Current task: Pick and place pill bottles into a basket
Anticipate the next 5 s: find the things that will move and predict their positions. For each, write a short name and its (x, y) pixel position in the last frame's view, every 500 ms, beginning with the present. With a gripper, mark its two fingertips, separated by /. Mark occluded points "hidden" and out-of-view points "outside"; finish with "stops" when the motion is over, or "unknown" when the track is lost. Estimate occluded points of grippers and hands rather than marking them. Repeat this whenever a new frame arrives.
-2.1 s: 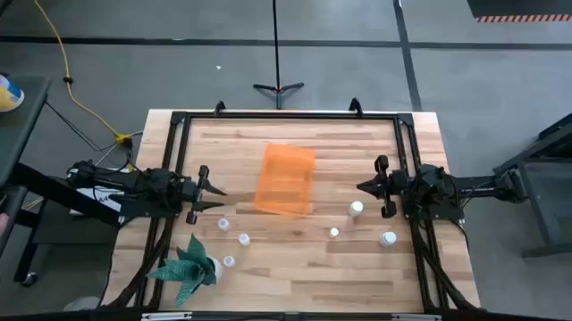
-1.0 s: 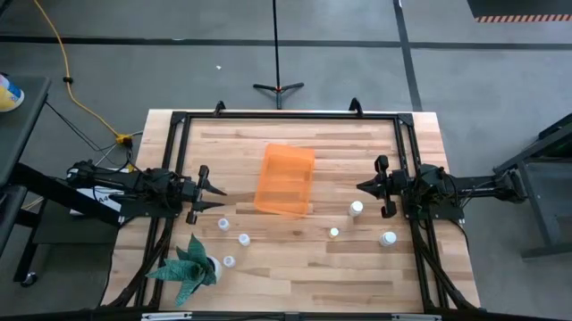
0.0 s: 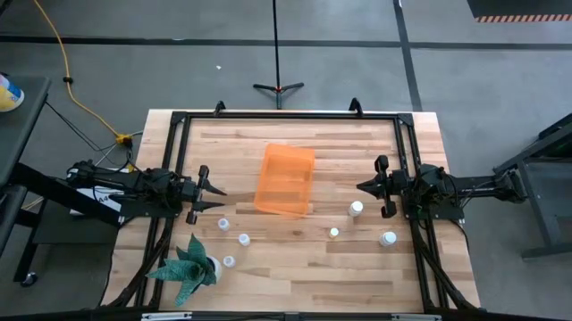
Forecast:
robot's right gripper: (357, 186)/(357, 186) (357, 186)/(357, 186) (357, 186)/(357, 186) (357, 185)/(357, 185) (357, 186)/(357, 186) (357, 183)/(357, 183) (348, 178)/(350, 163) (336, 182)/(337, 166) (331, 178)/(335, 163) (344, 209)/(343, 196) (354, 210)/(353, 196)

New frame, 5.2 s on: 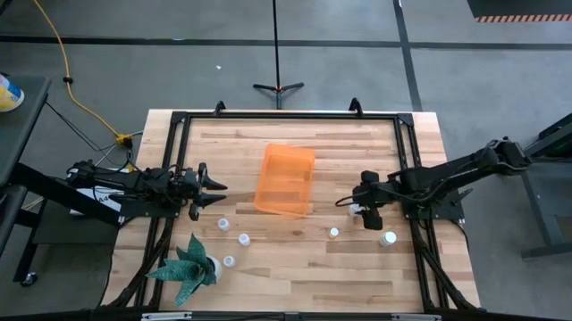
white pill bottle: (356, 210) (355, 210) (335, 186) (310, 157) (300, 152) hidden (304, 163) stops
robot's right gripper: (354, 213)/(353, 199) (352, 214)/(351, 202) (335, 203)/(335, 193) (306, 159)/(307, 149) (299, 157)/(300, 148) (302, 169)/(302, 160) (301, 168)/(301, 155) (300, 156)/(298, 142) (330, 207)/(325, 193) (336, 236)/(330, 221) (334, 240)/(328, 226)

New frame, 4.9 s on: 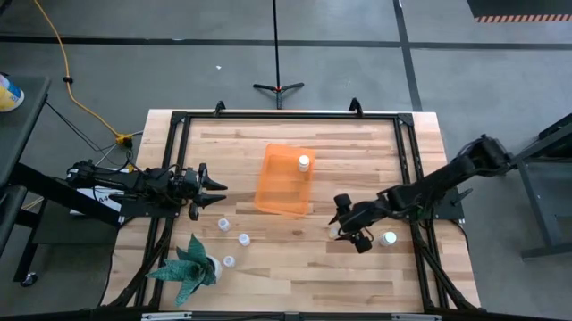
small amber pill bottle: (333, 233) (333, 233) (333, 232) (320, 218) (312, 204) (304, 190) (299, 181) stops
robot's right gripper: (334, 239)/(328, 226) (331, 240)/(326, 227) (329, 236)/(326, 229) (314, 222)/(312, 216) (298, 187)/(296, 180) (297, 184)/(296, 178) (297, 185)/(295, 178) (301, 172)/(298, 162) (342, 204)/(341, 193) (375, 230)/(378, 220) (384, 241)/(388, 229)

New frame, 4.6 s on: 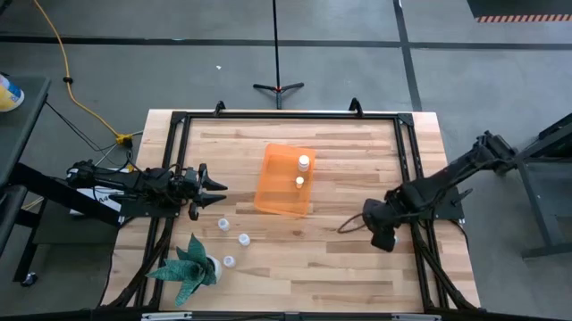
wide white pill bottle: (387, 239) hidden hidden hidden (330, 221) (300, 193) (289, 182) hidden hidden hidden (293, 196)
robot's right gripper: (379, 235)/(382, 225) (385, 243)/(389, 230) (386, 245)/(391, 232) (383, 244)/(385, 235) (325, 231)/(323, 220) (304, 191)/(302, 181) (291, 186)/(288, 177) (303, 206)/(299, 197) (299, 203)/(295, 194) (301, 203)/(296, 194) (293, 201)/(288, 189)

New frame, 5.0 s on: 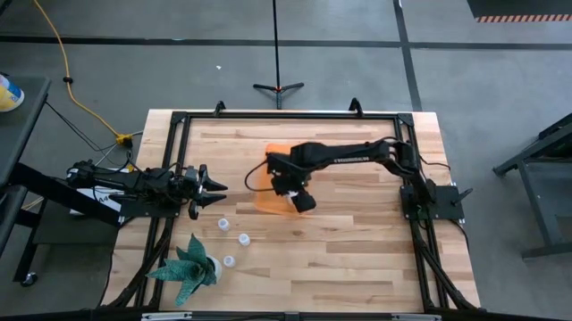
robot's left gripper: (227, 188)/(226, 197) (227, 188)/(226, 197) (227, 188)/(226, 197) (227, 188)/(226, 197) (227, 187)/(226, 197) (227, 186)/(225, 197) (231, 185)/(228, 202) (237, 211)/(233, 226) (226, 214)/(225, 228) (225, 213)/(226, 226) (223, 219)/(224, 231)
robot's right gripper: (293, 201)/(288, 189) (301, 193)/(295, 179) (342, 192)/(341, 177) (362, 195)/(359, 180) (354, 188)/(354, 173) (353, 180)/(355, 166) stops

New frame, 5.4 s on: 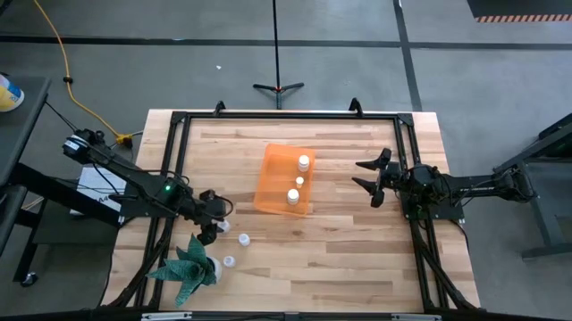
small white pill bottle: (223, 225) (223, 225) (223, 225) (223, 225) hidden (266, 185) (269, 185) (271, 186) stops
robot's left gripper: (224, 220)/(224, 232) (226, 215)/(226, 230) (224, 217)/(225, 233) (226, 221)/(226, 231) (243, 197)/(244, 208) (270, 175)/(270, 187) (277, 182)/(276, 194) (276, 183)/(275, 196) (275, 178)/(274, 193) (251, 203)/(251, 218) (248, 226)/(255, 238)

